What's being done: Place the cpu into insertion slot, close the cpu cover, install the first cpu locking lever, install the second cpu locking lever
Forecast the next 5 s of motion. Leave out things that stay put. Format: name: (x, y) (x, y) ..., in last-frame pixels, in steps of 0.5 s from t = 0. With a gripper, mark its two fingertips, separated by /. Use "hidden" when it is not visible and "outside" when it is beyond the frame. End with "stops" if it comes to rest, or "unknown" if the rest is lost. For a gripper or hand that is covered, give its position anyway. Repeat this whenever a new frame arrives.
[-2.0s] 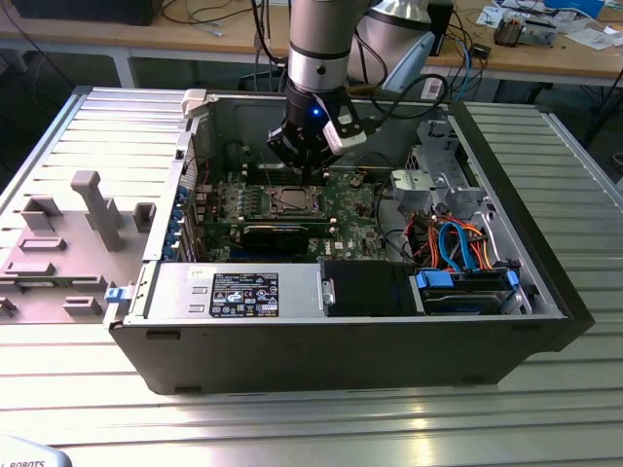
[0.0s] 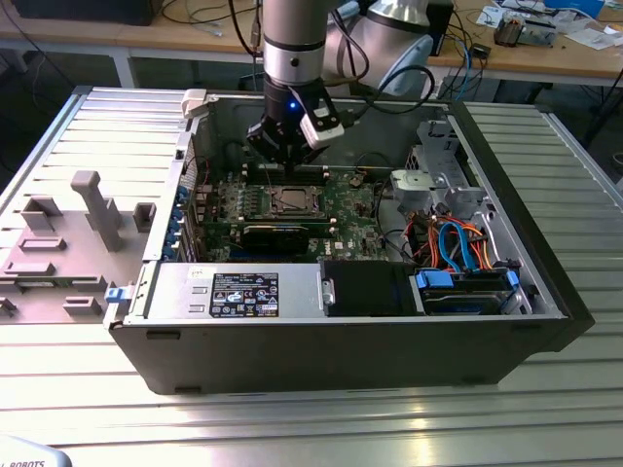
gripper: (290, 181)/(290, 181) (281, 181)/(280, 181) (275, 181)/(274, 181) (275, 180)/(274, 180) (275, 179)/(274, 179) (275, 178)/(274, 178) (274, 178)/(274, 178) (273, 177)/(273, 177) (270, 175)/(270, 175) (261, 174)/(261, 174) (257, 172)/(257, 172)

